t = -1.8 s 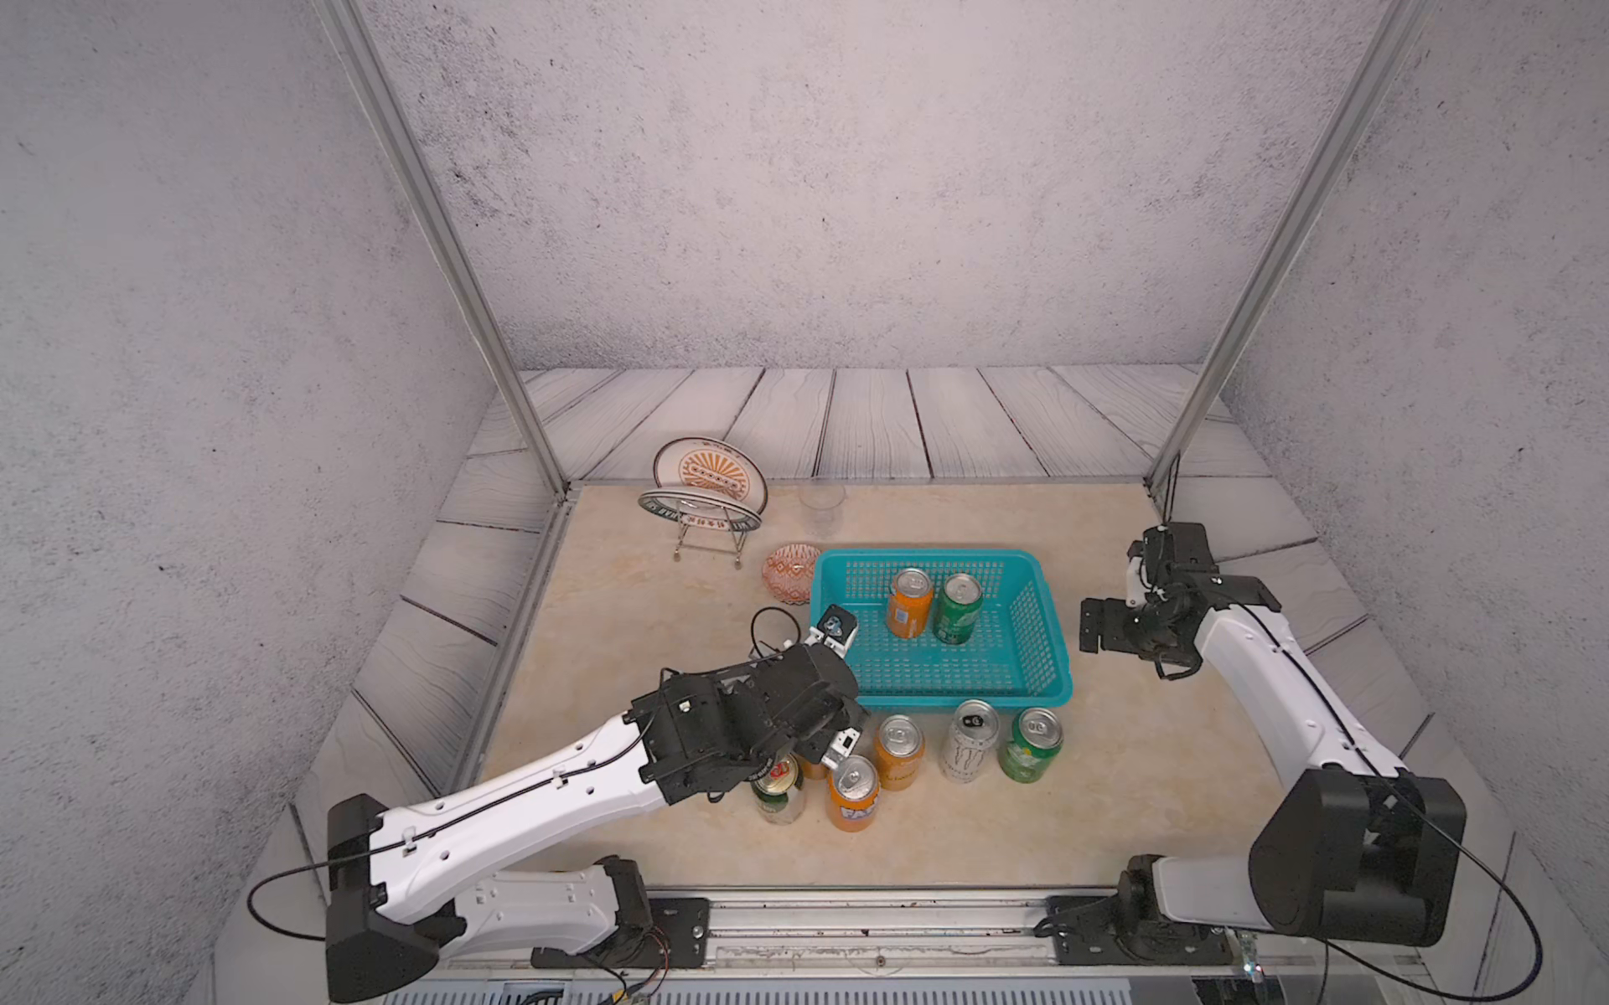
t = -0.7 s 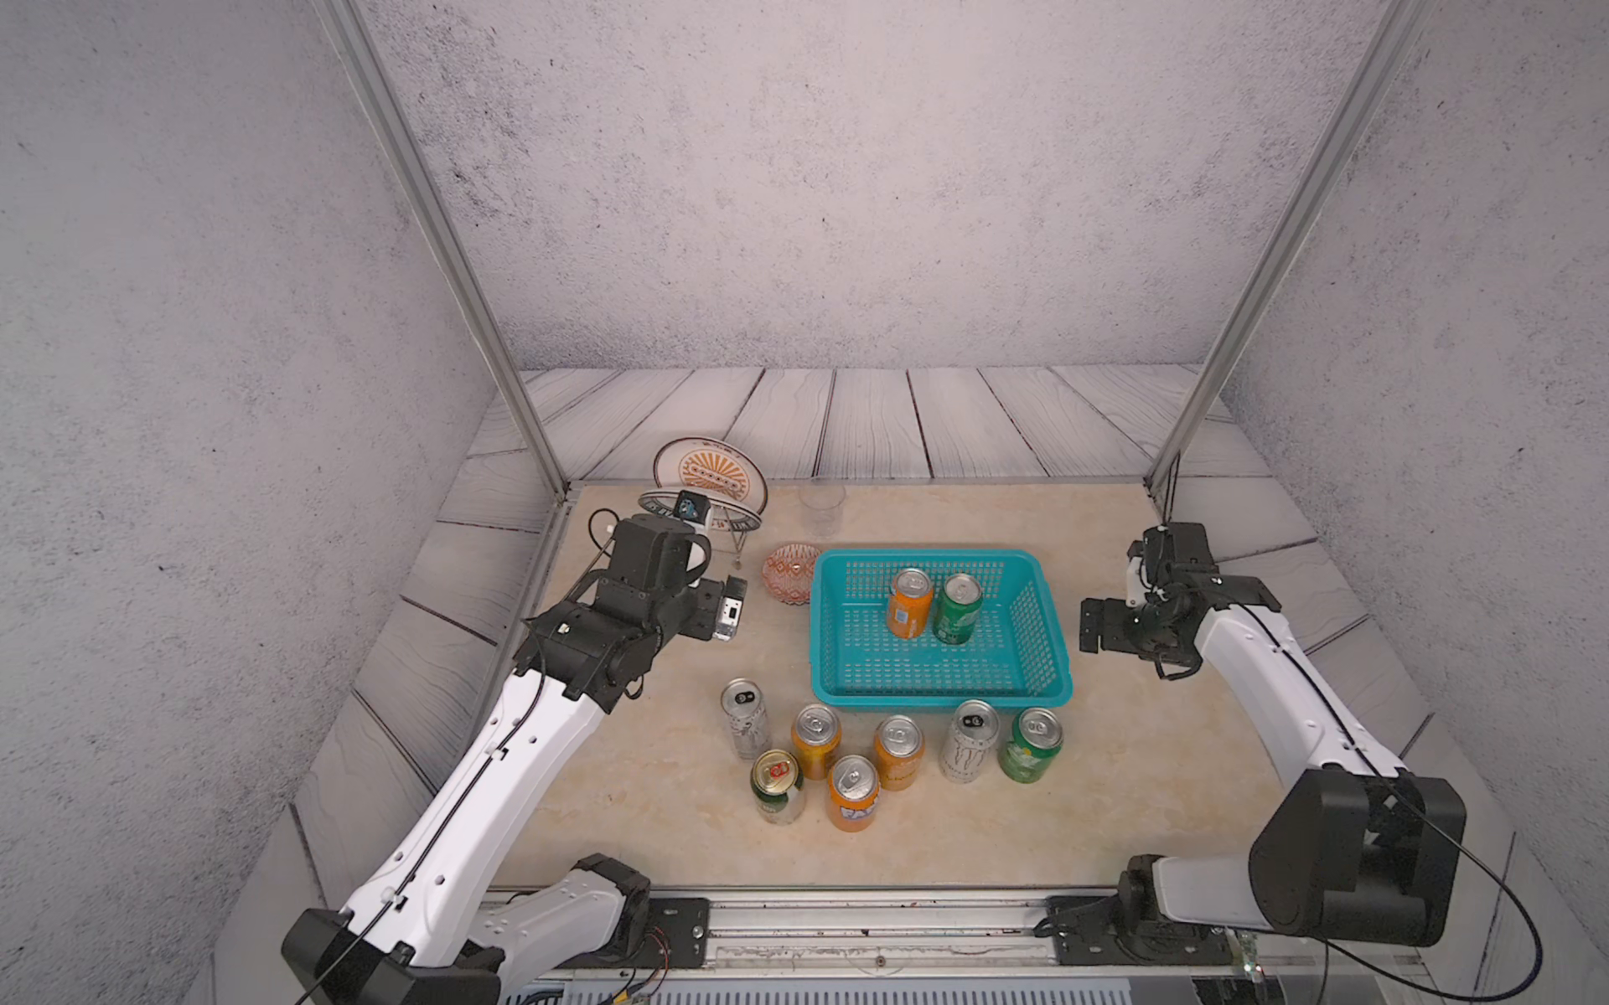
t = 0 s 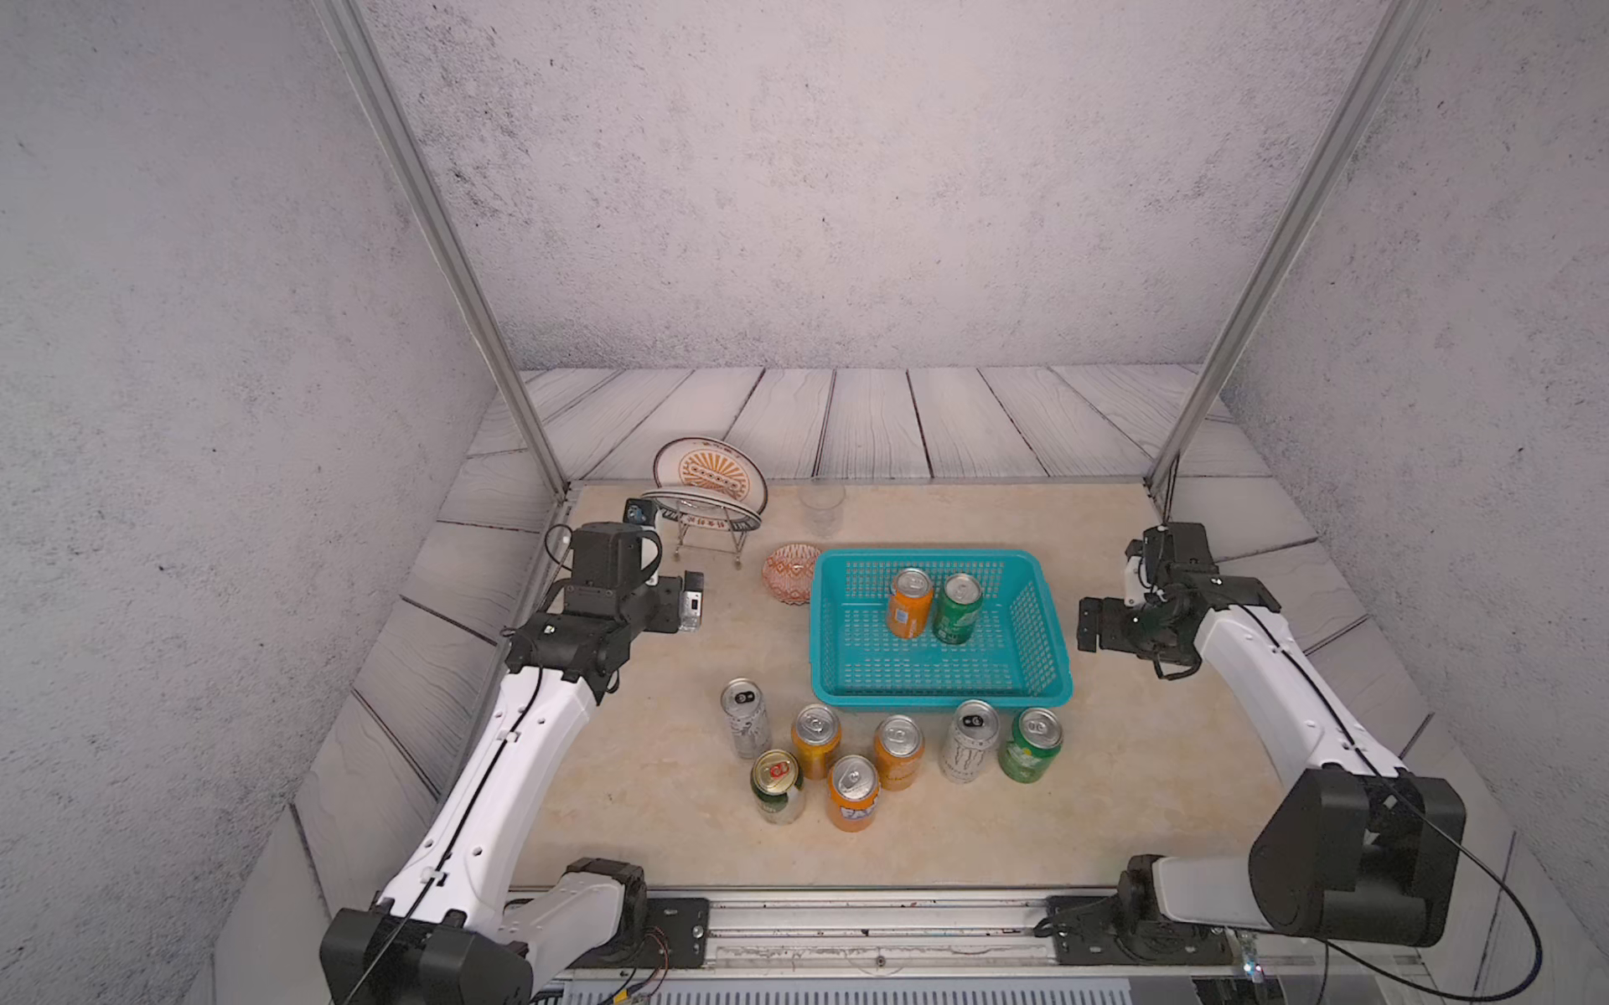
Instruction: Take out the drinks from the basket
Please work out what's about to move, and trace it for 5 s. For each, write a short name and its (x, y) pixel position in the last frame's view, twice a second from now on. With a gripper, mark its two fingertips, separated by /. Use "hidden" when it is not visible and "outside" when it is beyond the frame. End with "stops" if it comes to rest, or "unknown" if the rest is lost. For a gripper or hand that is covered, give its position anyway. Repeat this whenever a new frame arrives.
green soda can: (958, 608) (958, 608) (958, 608) (958, 608) (958, 608) (958, 608) (966, 615) (972, 620) (955, 640) (929, 688) (930, 736)
robot's right gripper: (1079, 635)/(1149, 647) (1066, 616)/(1132, 628) (1019, 592)/(1083, 595) (957, 595)/(1017, 585) (938, 603)/(987, 590) (939, 608)/(978, 596) (941, 612)/(981, 599) (952, 614)/(995, 598) (941, 634)/(987, 610) (914, 696)/(958, 660) (905, 757)/(949, 716)

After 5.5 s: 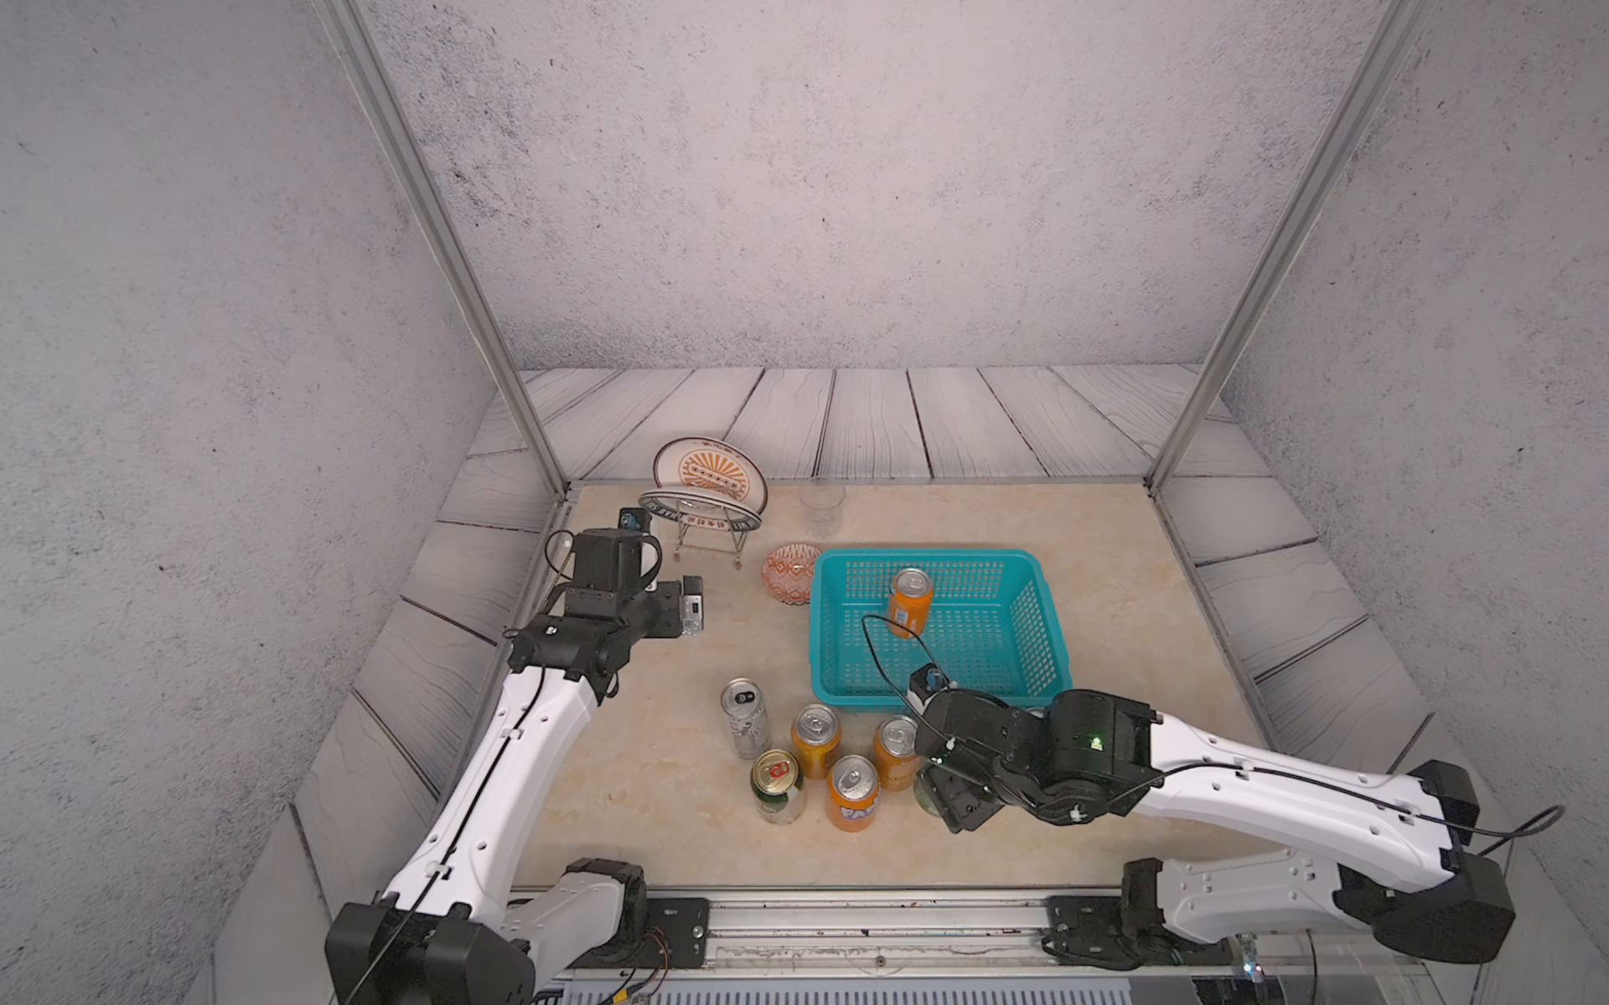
robot's right gripper: (928, 788)/(974, 754) (921, 802)/(965, 771) (918, 811)/(962, 783) (914, 814)/(959, 785) (913, 810)/(966, 776) (915, 760)/(982, 719) (937, 668)/(1006, 638) (911, 615)/(974, 590) (889, 603)/(945, 581) (886, 610)/(931, 592) (888, 611)/(927, 595)

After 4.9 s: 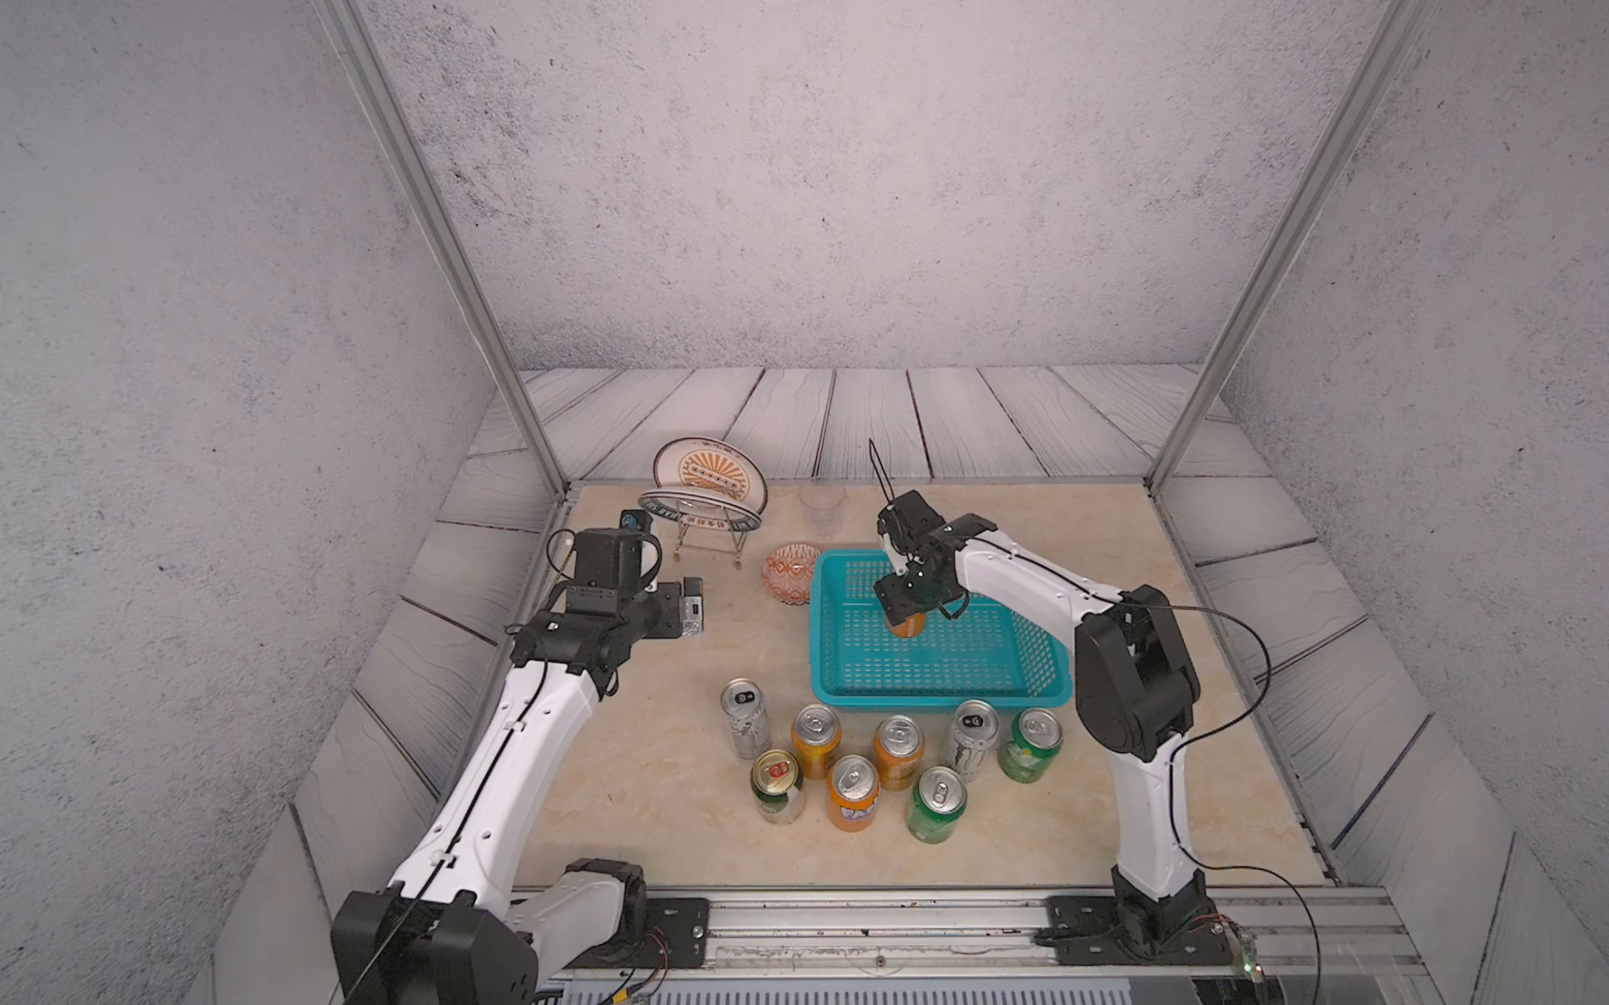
orange soda can: (910, 603) (915, 608) (928, 595) (972, 608) (1024, 655) (1036, 728) (1025, 767) (1013, 784) (1005, 794) stops
robot's right gripper: (888, 610)/(927, 594) (894, 615)/(932, 598) (908, 602)/(950, 582) (951, 618)/(997, 594) (1016, 662)/(1067, 638) (1031, 737)/(1080, 712) (1002, 779)/(1049, 756) (992, 798)/(1039, 780) (989, 802)/(1038, 788) (984, 797)/(1032, 784) (978, 795)/(1034, 781)

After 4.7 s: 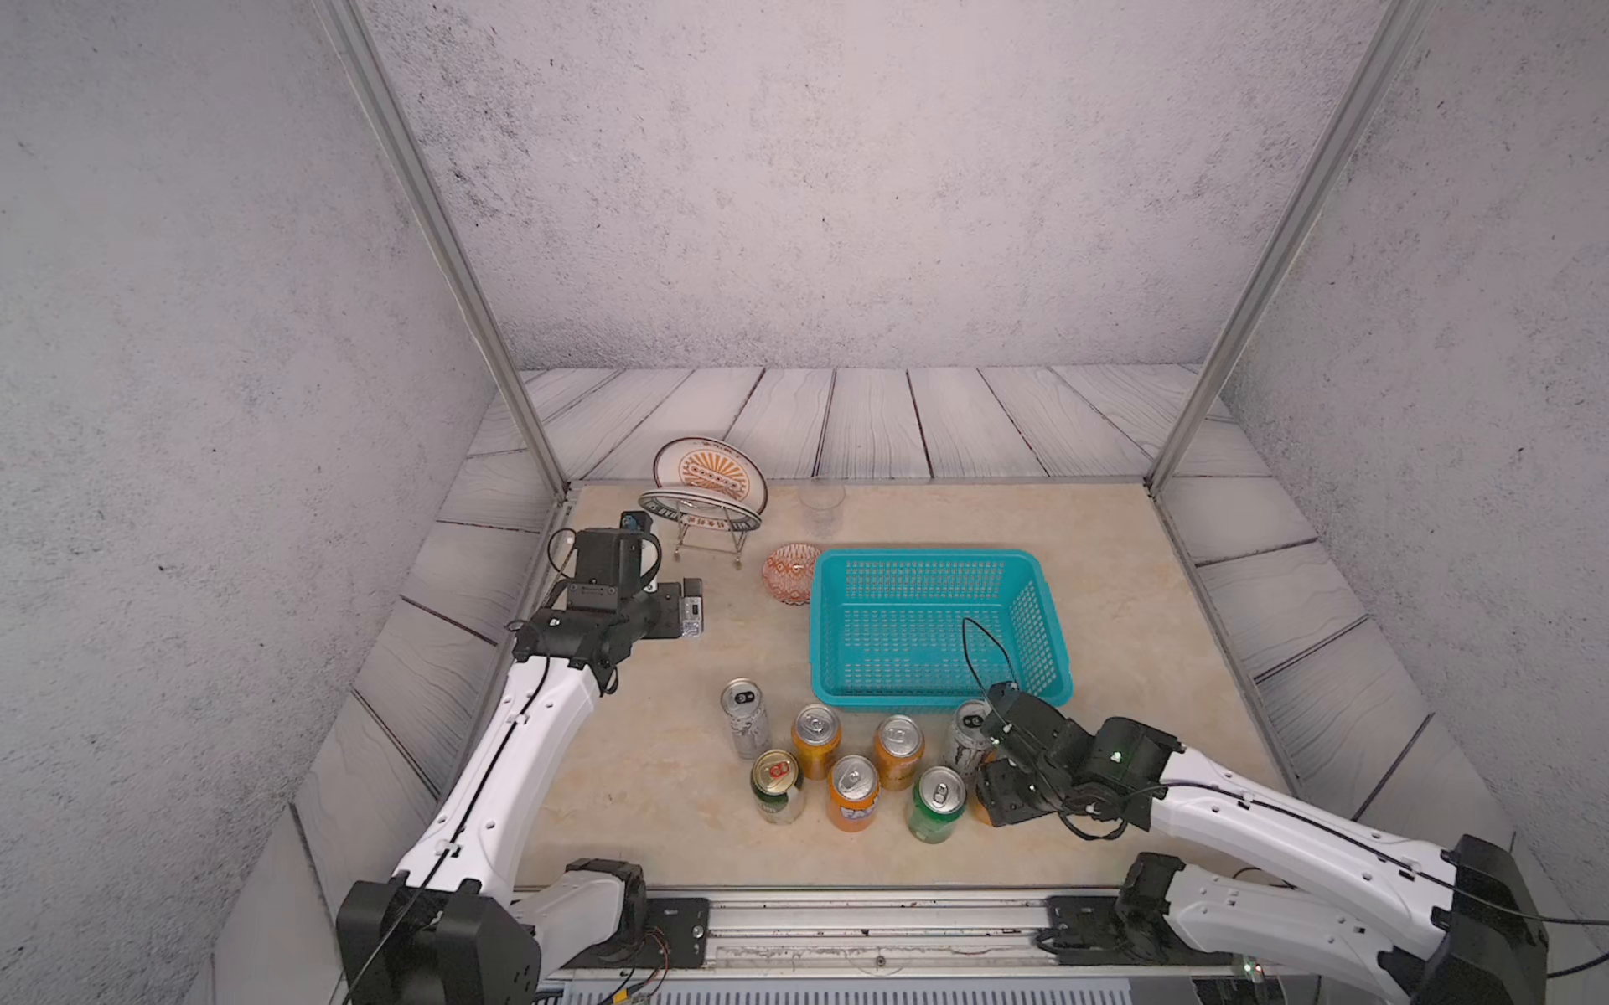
robot's left gripper: (628, 599)/(697, 597) (627, 599)/(696, 597) (627, 599)/(696, 597) (625, 599)/(695, 597) (625, 599)/(694, 597) (625, 599)/(694, 597) (625, 600)/(694, 597) (626, 601)/(695, 599) (627, 598)/(695, 596) (611, 603)/(681, 594) (600, 649)/(666, 637)
robot's right gripper: (981, 794)/(1029, 782) (980, 796)/(1038, 782) (982, 782)/(1042, 768) (988, 737)/(1057, 720) (1027, 657)/(1106, 646) (1073, 634)/(1150, 636) (1075, 642)/(1145, 651) (1059, 616)/(1124, 623) (1052, 610)/(1114, 616) stops

